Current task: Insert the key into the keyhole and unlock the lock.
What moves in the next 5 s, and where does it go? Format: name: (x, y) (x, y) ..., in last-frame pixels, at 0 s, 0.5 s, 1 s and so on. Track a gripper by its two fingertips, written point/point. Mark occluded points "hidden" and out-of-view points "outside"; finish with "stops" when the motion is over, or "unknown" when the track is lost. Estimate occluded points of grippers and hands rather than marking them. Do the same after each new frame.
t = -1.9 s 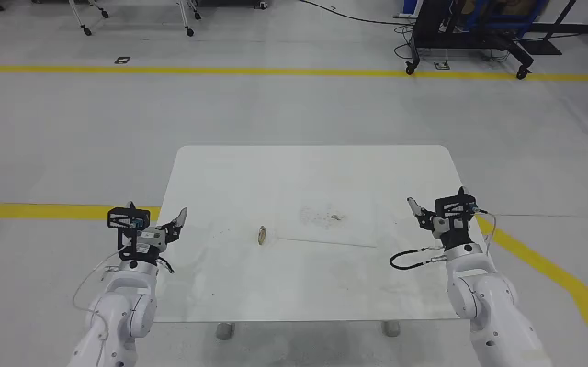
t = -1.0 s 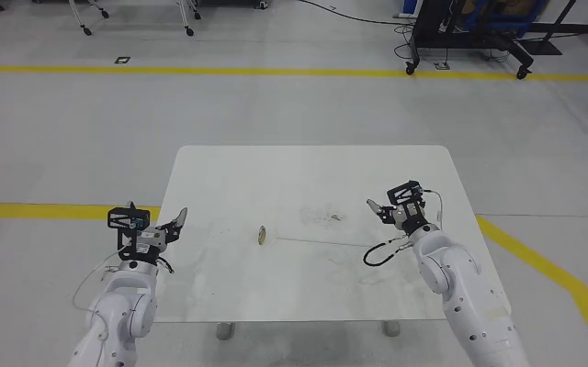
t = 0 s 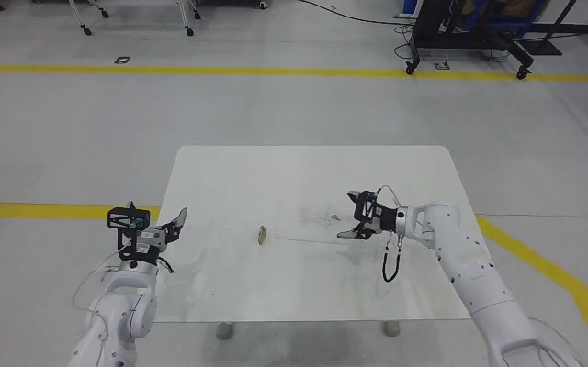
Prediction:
small metal key: (335, 217) (335, 217) (335, 217) (334, 215) (332, 210) (330, 205) (325, 201) (317, 199) (309, 196) (286, 198) (276, 199)
robot's left gripper: (133, 204)/(192, 211) (133, 204)/(192, 211) (133, 204)/(192, 211) (133, 204)/(192, 211) (133, 204)/(192, 211) (133, 204)/(192, 211) (133, 204)/(192, 211) (136, 206)/(194, 212) (197, 201)/(228, 195) (214, 198)/(243, 204) (240, 196)/(249, 216)
robot's right gripper: (338, 239)/(349, 194) (333, 242)/(338, 202) (333, 231)/(334, 216) (333, 226)/(334, 216) (334, 214)/(334, 214) (334, 210)/(334, 210) (324, 199)/(324, 199) (323, 200)/(323, 199) (307, 189)/(307, 189) (280, 202)/(280, 202) (280, 195)/(280, 195)

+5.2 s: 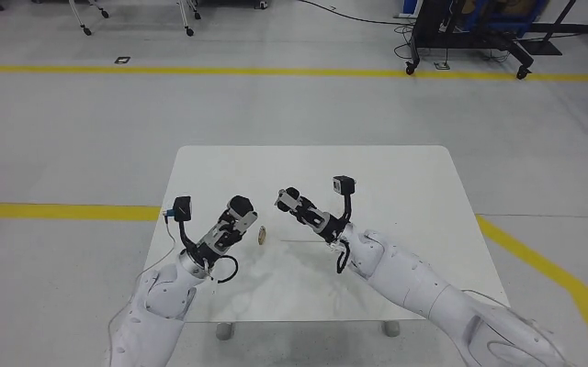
small metal key: (277, 198) (275, 204) (272, 206) stops
robot's left gripper: (247, 200)/(253, 217) (242, 200)/(245, 218) (262, 209)/(265, 217) (265, 211)/(269, 216) stops
robot's right gripper: (280, 194)/(280, 194) (277, 198)/(277, 198) (273, 202)/(273, 202) (270, 206)/(270, 206) (267, 209)/(267, 209) (267, 209)/(267, 208) (268, 209)/(268, 209) (269, 209)/(269, 209) (269, 210)/(269, 210) (270, 209)/(270, 209) (273, 207)/(273, 207)

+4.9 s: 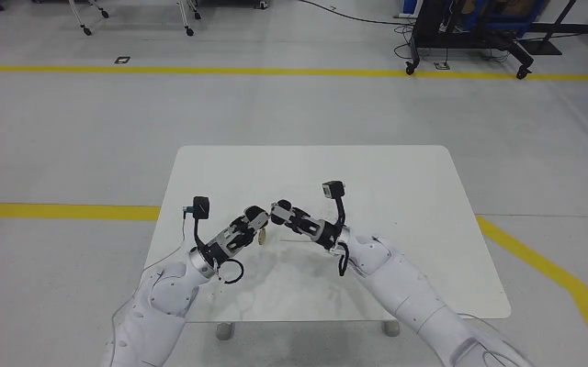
robot's left gripper: (266, 211)/(268, 214) (267, 212)/(269, 215) (268, 214)/(268, 214) (269, 215)/(269, 215) (265, 212)/(265, 213) (265, 212)/(265, 213) (265, 212)/(265, 212) (267, 215)/(267, 215) (269, 216)/(269, 217) (266, 212)/(268, 217) (264, 215)/(268, 232)

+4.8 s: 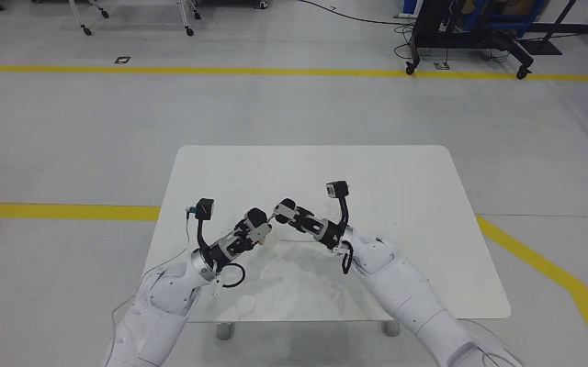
small metal key: (273, 216) (273, 215) (273, 215) (272, 217) (275, 229) (278, 241) (281, 247) (283, 248) (283, 246) (298, 219) (345, 184)
robot's left gripper: (264, 214)/(268, 229) (269, 216)/(272, 229) (272, 218)/(272, 218) (267, 214)/(267, 214) (259, 208)/(259, 208) (272, 233)/(272, 233) (280, 250)/(280, 250) (281, 250)/(281, 250) (281, 250)/(282, 250) (262, 219)/(261, 227) (253, 210)/(275, 238)
robot's right gripper: (277, 206)/(277, 206) (276, 206)/(276, 206) (275, 208)/(275, 208) (276, 208)/(274, 207) (285, 213)/(280, 210) (298, 229)/(296, 231) (287, 243)/(288, 243) (284, 247)/(285, 247) (283, 248)/(283, 248) (303, 216)/(303, 216) (351, 184)/(351, 183)

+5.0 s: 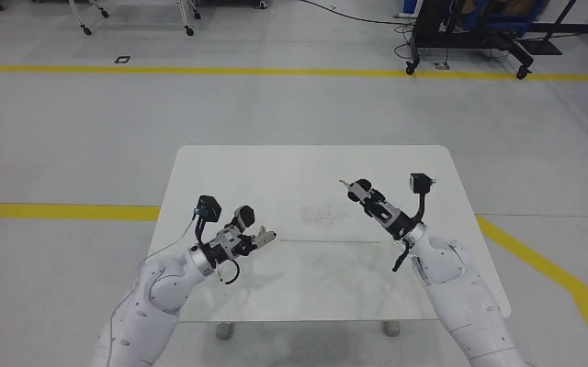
small metal key: (345, 184) (345, 184) (345, 184) (345, 184) (345, 184) (345, 184) (345, 184) (345, 184) (345, 184) (335, 187) (326, 187)
brass padlock: (262, 236) (262, 236) (262, 236) (262, 240) (263, 245) (248, 221) (239, 206) (239, 206) (244, 203) (257, 197) (265, 192)
robot's left gripper: (253, 210)/(275, 238) (251, 218)/(282, 252) (252, 219)/(279, 242) (266, 229)/(268, 230) (265, 233)/(266, 233) (244, 195)/(245, 195) (239, 193)/(239, 193) (239, 193)/(239, 193) (243, 191)/(244, 190) (264, 194)/(264, 194) (273, 184)/(272, 184)
robot's right gripper: (351, 184)/(351, 183) (351, 184)/(351, 184) (351, 184)/(351, 184) (351, 184)/(351, 184) (351, 184)/(351, 184) (351, 184)/(351, 184) (351, 184)/(351, 184) (351, 184)/(351, 184) (351, 184)/(351, 184) (351, 184)/(351, 184) (330, 186)/(330, 186)

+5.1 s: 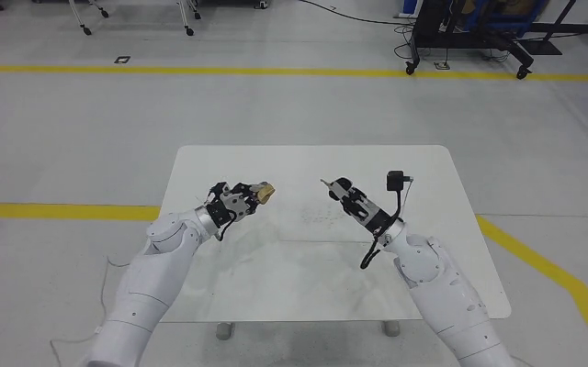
small metal key: (326, 183) (300, 197) (306, 193) (284, 207) (285, 215) (287, 222) stops
brass padlock: (264, 192) (266, 195) (266, 195) (270, 208) (273, 213) (276, 218) stops
robot's left gripper: (269, 184)/(269, 183) (272, 187)/(272, 187) (270, 187)/(270, 187) (275, 203)/(275, 203) (279, 206)/(279, 206) (280, 212)/(280, 212) (282, 214)/(282, 213) stops
robot's right gripper: (331, 183)/(331, 183) (305, 196)/(305, 196) (308, 192)/(308, 192) (285, 209)/(285, 209) (286, 231)/(286, 230) stops

